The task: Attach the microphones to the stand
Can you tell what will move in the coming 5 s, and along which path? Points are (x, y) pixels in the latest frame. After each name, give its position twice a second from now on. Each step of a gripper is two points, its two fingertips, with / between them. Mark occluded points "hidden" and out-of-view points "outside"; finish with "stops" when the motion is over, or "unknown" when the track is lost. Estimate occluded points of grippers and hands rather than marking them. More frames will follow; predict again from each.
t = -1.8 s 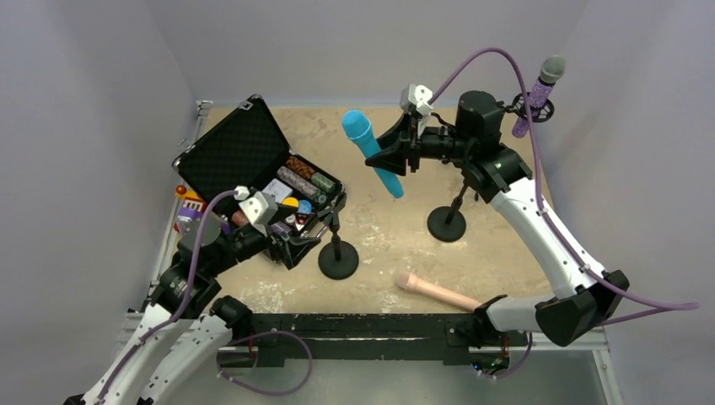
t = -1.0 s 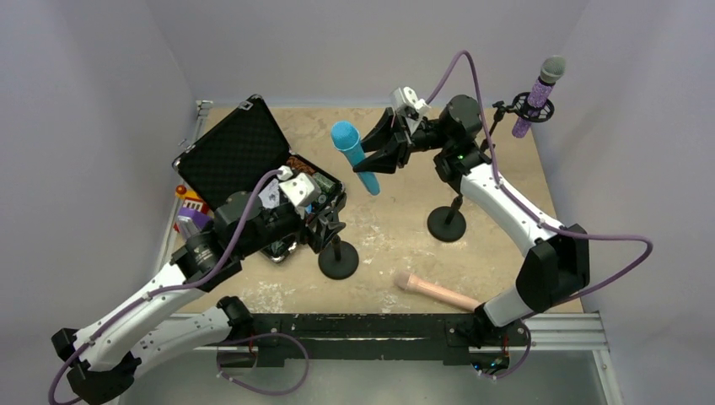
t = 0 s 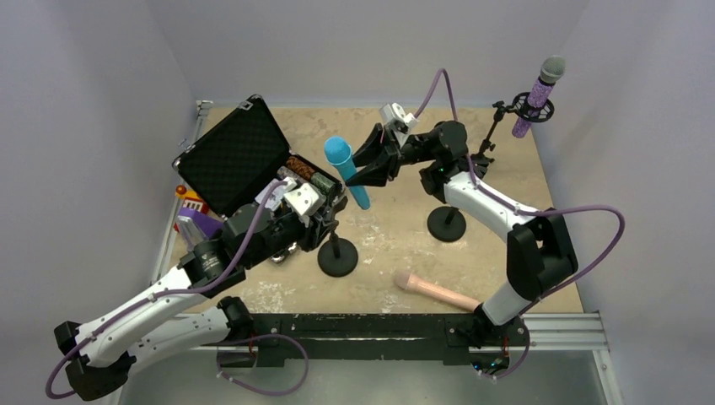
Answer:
blue microphone: (346, 171) (343, 180) (341, 187) (340, 196) (358, 184) (360, 180) (360, 178) (361, 173) (365, 160) (369, 146) (375, 143)
robot's left gripper: (327, 209)/(337, 221) (331, 211)/(340, 224) (330, 215)/(340, 227) (322, 213)/(341, 233) (301, 204)/(327, 232) (334, 166)/(361, 193) (354, 158)/(369, 172) (353, 138)/(369, 156) (339, 138)/(368, 170) (315, 186)/(348, 199) (334, 190)/(341, 193)
robot's right gripper: (344, 180)/(340, 168) (342, 191)/(337, 179) (341, 199)/(335, 187) (340, 208)/(334, 196) (356, 193)/(350, 181) (362, 194)/(356, 181) (360, 197)/(355, 185) (362, 206)/(352, 182) (366, 203)/(361, 192) (373, 190)/(369, 179) (379, 189)/(376, 179)

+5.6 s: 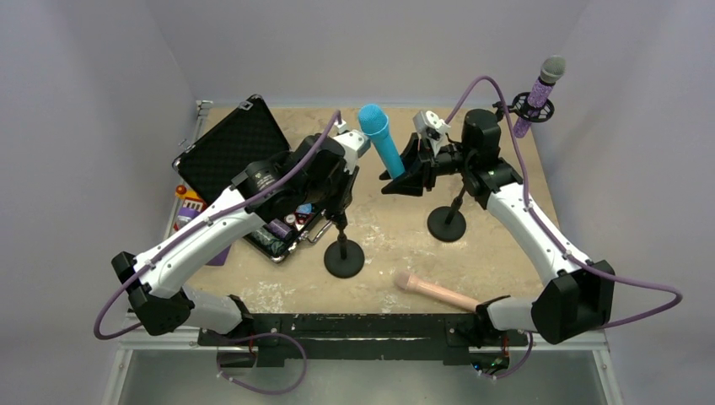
blue microphone: (382, 142) (388, 145) (392, 148) (393, 151) (393, 151) (390, 152) (389, 159) (383, 162) (364, 174) (356, 183) (355, 185)
black round-base microphone stand: (343, 241) (352, 232) (359, 225) (359, 225) (360, 225) (359, 224) (354, 224) stops
robot's left gripper: (345, 197)/(350, 199) (365, 203)/(365, 205) (367, 173)/(375, 206) (338, 179)/(357, 211) (349, 176)/(372, 201) (359, 186)/(366, 194) (347, 189)/(356, 200) (344, 190)/(352, 202) (339, 196)/(346, 210) (343, 198)/(350, 212) (344, 206)/(350, 217)
robot's right gripper: (382, 188)/(380, 177) (388, 190)/(385, 178) (389, 192)/(387, 181) (389, 194)/(387, 182) (388, 188)/(387, 176) (385, 182)/(385, 170) (388, 194)/(388, 182) (389, 193)/(387, 179) (366, 210)/(365, 199) (358, 214)/(355, 203) (351, 219)/(347, 208)

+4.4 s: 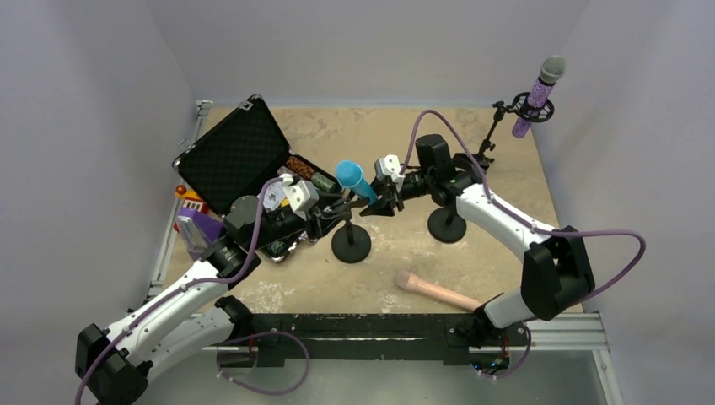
blue microphone: (356, 182) (355, 185) (351, 186) (355, 189) (361, 191) (365, 192) (366, 194) (381, 163) (398, 102) (415, 109) (415, 108)
black round-base microphone stand: (351, 227) (351, 227) (351, 227) (352, 233) (352, 236) (353, 236) (353, 237) (368, 208) (387, 139) (395, 139) (396, 140)
robot's left gripper: (343, 199)/(350, 212) (342, 201)/(353, 219) (343, 206)/(349, 217) (339, 198)/(352, 218) (323, 197)/(342, 225) (339, 216)/(352, 241) (334, 203)/(348, 230) (312, 203)/(331, 229) (307, 205)/(327, 230) (309, 206)/(328, 231) (326, 211)/(343, 237)
robot's right gripper: (359, 213)/(357, 202) (351, 219)/(347, 208) (352, 222)/(348, 211) (350, 220)/(346, 209) (366, 216)/(358, 185) (374, 208)/(362, 173) (368, 225)/(355, 196) (371, 183)/(370, 169) (389, 104)/(398, 94) (395, 105)/(419, 87) (419, 144)/(436, 105)

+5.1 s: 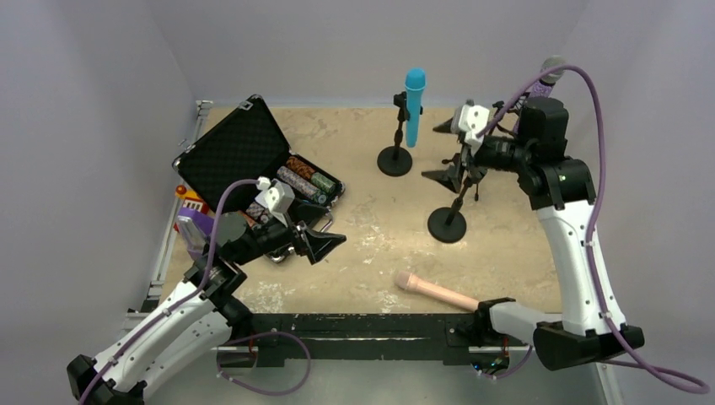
pink microphone: (437, 291) (437, 291) (438, 292) (433, 289) (407, 257) (377, 200) (380, 198) (381, 198) (380, 199) (353, 193) (354, 201)
robot's left gripper: (329, 210)/(345, 235) (319, 211)/(342, 227) (305, 216)/(331, 227) (295, 225)/(322, 233) (317, 232)/(337, 245) (351, 202)/(370, 217) (369, 189)/(382, 204) (375, 178)/(383, 188) (383, 183)/(386, 188) (354, 182)/(361, 191) (355, 192)/(361, 202)
robot's right gripper: (423, 171)/(434, 129) (416, 270)/(408, 233) (416, 290)/(412, 260) (406, 291)/(405, 275) (370, 236)/(369, 221) (355, 179)/(356, 164) (356, 179)/(356, 164) (358, 180)/(358, 165) (361, 177)/(362, 160) (421, 182)/(433, 146) (467, 185)/(489, 160)

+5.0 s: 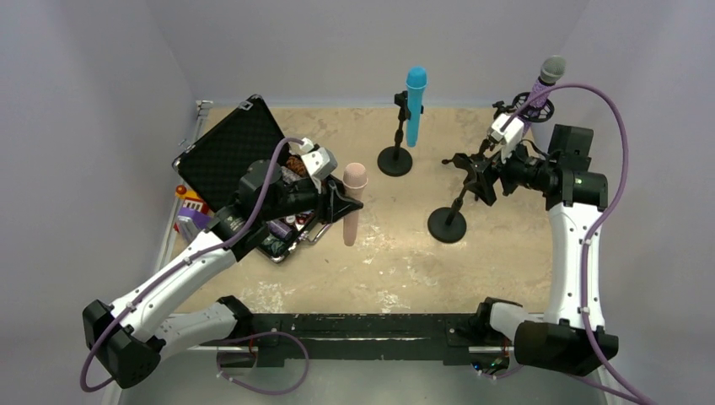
pink microphone: (353, 201) (372, 185) (403, 165) (419, 163) (422, 169) (420, 179) (421, 179) (421, 178) (422, 168) (447, 133) (451, 111)
black round-base microphone stand: (454, 202) (454, 202) (437, 213) (420, 224) (418, 229) (418, 230) (418, 230) (418, 230) (420, 224) (447, 194) (452, 180)
robot's left gripper: (356, 192)/(362, 202) (376, 176)/(381, 187) (412, 148)/(415, 159) (427, 155)/(429, 166) (429, 160)/(431, 172) (419, 159)/(424, 185) (369, 167)/(382, 200) (322, 194)/(343, 223) (315, 197)/(338, 223) stops
robot's right gripper: (468, 185)/(489, 160) (467, 182)/(474, 170) (450, 195)/(453, 184) (435, 197)/(436, 184) (429, 208)/(432, 180) (429, 205)/(433, 169) (441, 221)/(447, 187) (427, 225)/(428, 198) (419, 211)/(419, 210) (450, 179)/(450, 178) (452, 158)/(453, 157)

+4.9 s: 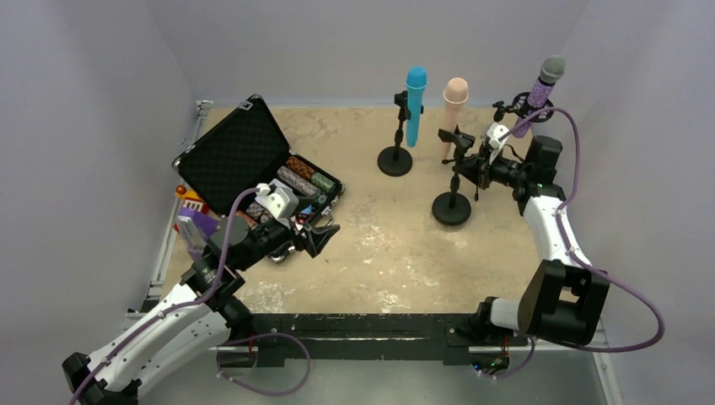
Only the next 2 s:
pink microphone: (451, 115) (447, 93) (459, 100) stops
black round-base microphone stand: (454, 185) (443, 160) (445, 165) stops
robot's left gripper: (315, 199)/(338, 224) (311, 198)/(335, 223) (310, 202)/(334, 224) (305, 199)/(332, 219) (276, 160)/(305, 161)
robot's right gripper: (454, 165)/(454, 165) (444, 142)/(446, 141) (445, 146)/(458, 134) (460, 167)/(481, 151) (480, 175)/(517, 158)

